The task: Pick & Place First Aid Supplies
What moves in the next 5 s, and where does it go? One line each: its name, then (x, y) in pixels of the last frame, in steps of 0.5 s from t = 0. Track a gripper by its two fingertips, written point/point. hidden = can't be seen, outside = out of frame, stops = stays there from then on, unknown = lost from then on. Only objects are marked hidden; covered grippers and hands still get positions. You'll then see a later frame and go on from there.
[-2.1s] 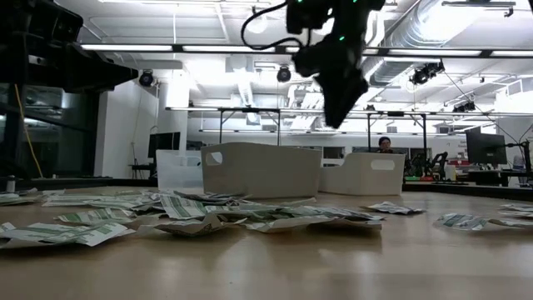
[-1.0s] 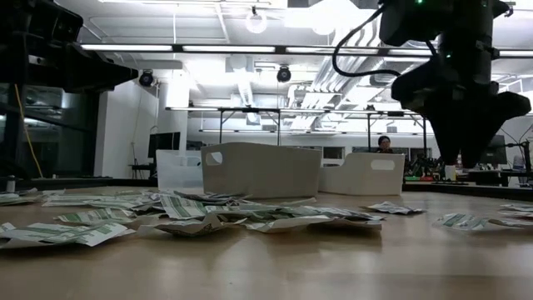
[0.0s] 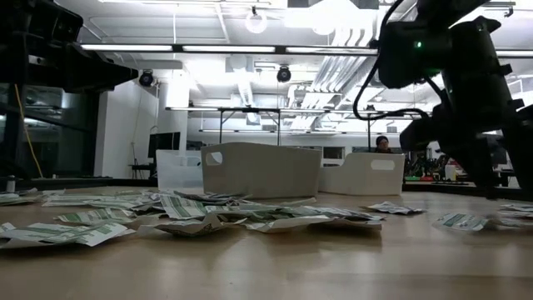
green and white bandage packet: (526, 208) (526, 208) (526, 208) (526, 208) (524, 208) (494, 190) (457, 168) (420, 146) hidden hidden hidden
robot's right gripper: (496, 201)/(531, 196) (498, 213)/outside (502, 226)/outside (503, 228)/(524, 226) (505, 228)/(513, 227) (500, 222)/(500, 222) (455, 196)/(455, 196) (401, 138)/(401, 138) (351, 115)/(351, 115) (288, 113)/(288, 113) (264, 144)/(264, 144)

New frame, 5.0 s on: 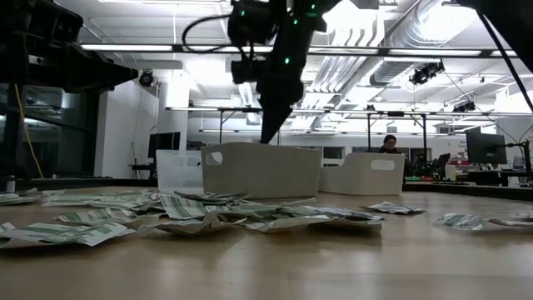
white printed sachet: (392, 208) (392, 208) (392, 208) (392, 208) (392, 208) (392, 208) (392, 208) (388, 208) (381, 206) (378, 178) (407, 126)
robot's right gripper: (264, 144)/(264, 144) (264, 153)/(264, 153) (264, 153)/(266, 153) (295, 132)/(298, 134) (323, 140)/(323, 144) (384, 170)/(371, 174) (393, 198)/(378, 197) (387, 212)/(373, 209) (382, 212)/(380, 212) (376, 187)/(375, 187) (408, 124)/(408, 124)

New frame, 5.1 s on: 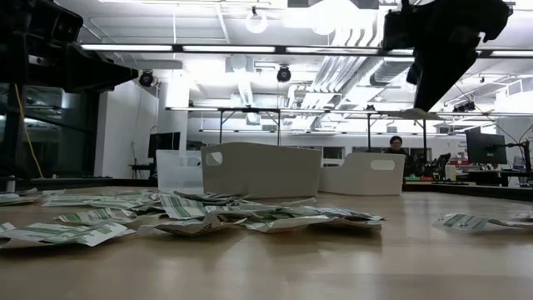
white printed sachet: (415, 115) (418, 115) (402, 104) (392, 105) (381, 112) (366, 125) (310, 130) (286, 143) hidden hidden hidden
robot's right gripper: (414, 118)/(414, 118) (419, 117)/(419, 117) (406, 106)/(406, 106) (395, 109)/(395, 109) (386, 115)/(386, 115) (372, 128)/(372, 128) (316, 130)/(316, 130) (291, 142)/(291, 142) (293, 151)/(295, 151) (288, 146)/(296, 148) (337, 127)/(344, 131)

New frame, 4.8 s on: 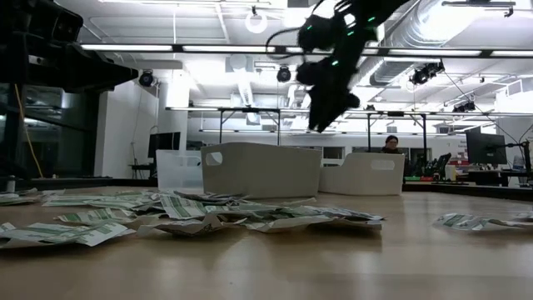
small first aid packet: hidden hidden hidden hidden hidden hidden hidden hidden hidden (385, 122) (364, 122)
robot's right gripper: (309, 129)/(317, 132) (382, 135)/(388, 140) (485, 134)/(495, 144) outside outside outside outside outside outside (388, 127)/(388, 127) (361, 122)/(361, 122)

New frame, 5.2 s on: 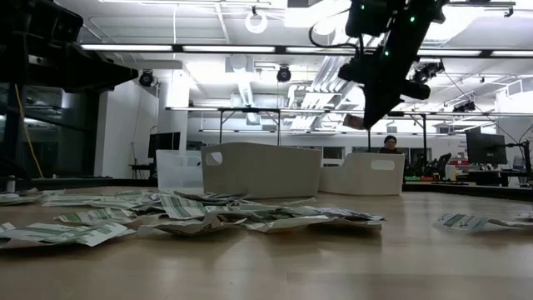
small first aid packet: (356, 122) (359, 142) (363, 152) hidden hidden hidden hidden hidden hidden hidden hidden
robot's right gripper: (365, 128)/(365, 128) (368, 146)/(368, 146) (369, 158)/(371, 158) (367, 156)/(376, 157) (397, 147)/(407, 149) (456, 141)/(466, 141) (513, 154)/(524, 153) outside outside outside outside

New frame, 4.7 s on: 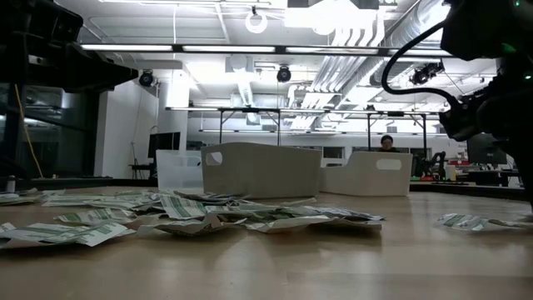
green and white bandage packet: (531, 218) (530, 215) (462, 195) (375, 173) (325, 157) (275, 141) hidden hidden hidden hidden hidden
robot's right gripper: outside outside (456, 191)/(457, 191) (367, 144)/(367, 144) (316, 115)/(316, 115) (282, 131)/(282, 131) (268, 150)/(268, 151) (266, 148)/(273, 152) (297, 117)/(309, 123) (345, 102)/(356, 109) (409, 112)/(419, 123)

